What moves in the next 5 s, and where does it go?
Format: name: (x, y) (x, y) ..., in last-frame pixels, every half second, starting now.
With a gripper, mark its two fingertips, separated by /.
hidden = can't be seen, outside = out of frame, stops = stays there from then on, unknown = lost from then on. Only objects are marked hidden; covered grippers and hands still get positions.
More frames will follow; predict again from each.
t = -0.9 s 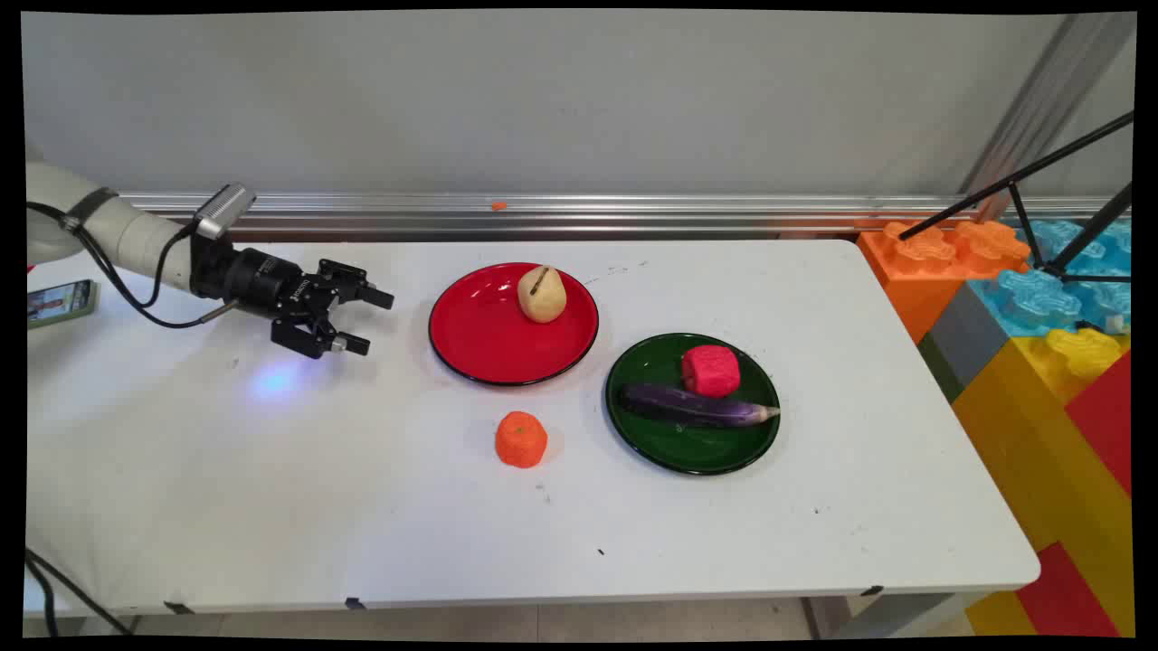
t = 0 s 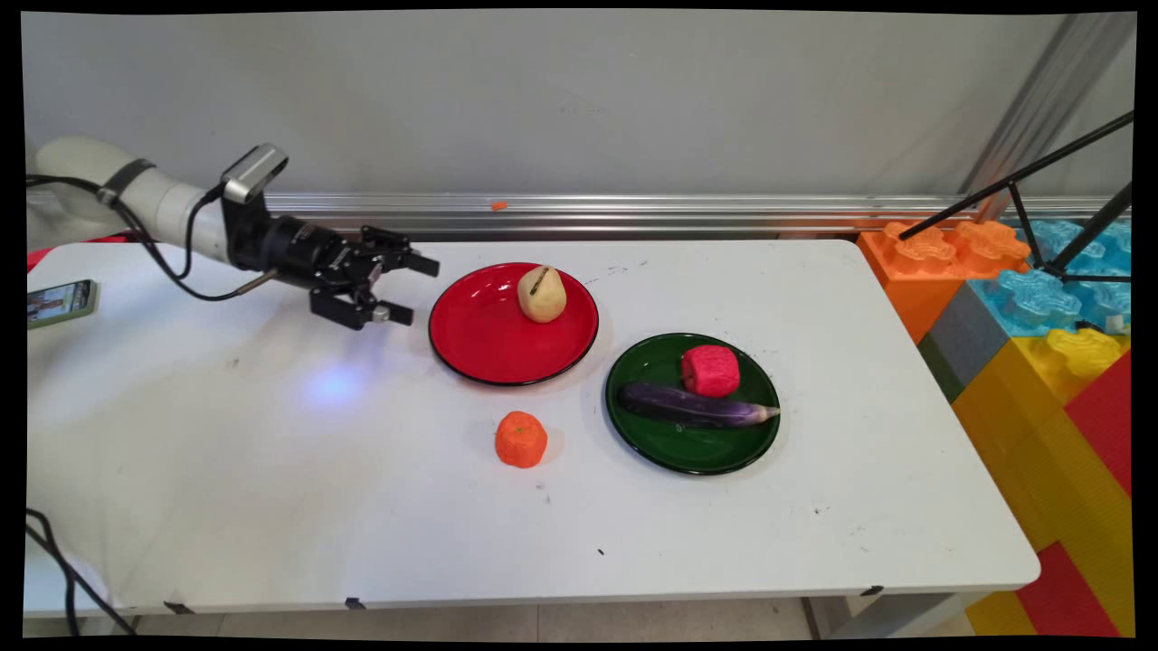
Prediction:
robot gripper: (438, 269)/(413, 316) (495, 273)/(470, 321) (551, 276)/(528, 325) (579, 295)/(557, 344) (603, 316)/(581, 365) (618, 333)/(598, 381) (635, 344)/(613, 393) (650, 357)/(629, 405) (661, 369)/(641, 412) (666, 382)/(649, 412) (659, 373)/(648, 398)

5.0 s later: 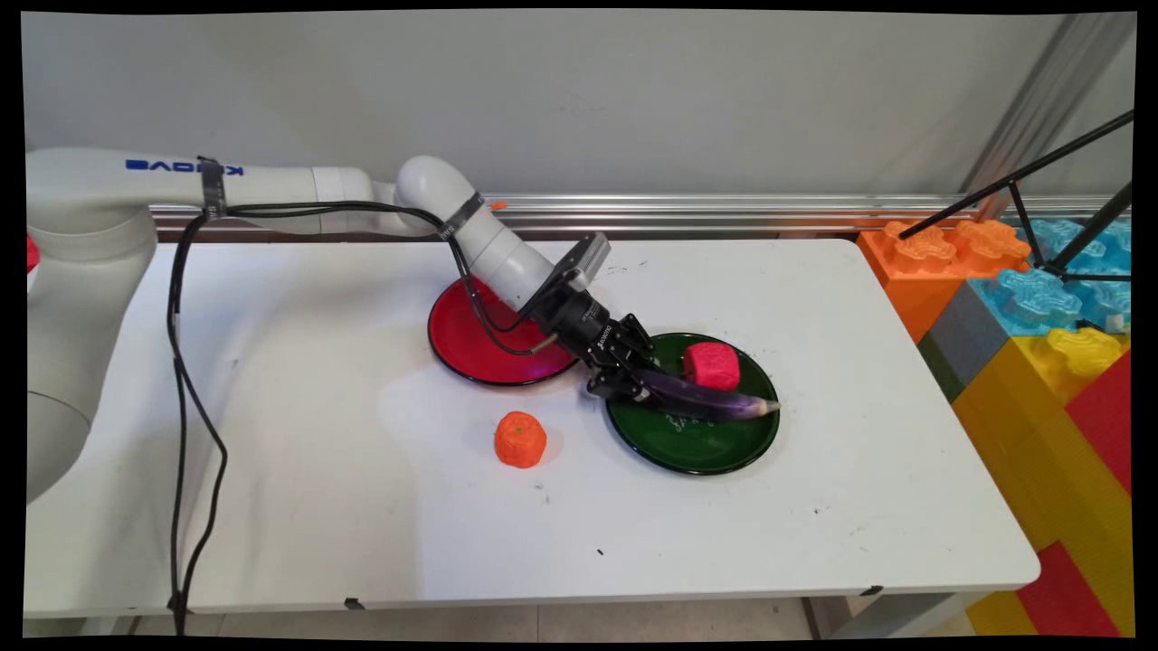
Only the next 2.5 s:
purple eggplant: (697, 398) (688, 388) (646, 388) (587, 404) (523, 439) (478, 470)
robot gripper: (659, 373)/(648, 398) (648, 366)/(639, 391) (601, 365)/(591, 392) (540, 376)/(529, 406) (478, 408)/(466, 438) (436, 438)/(423, 468)

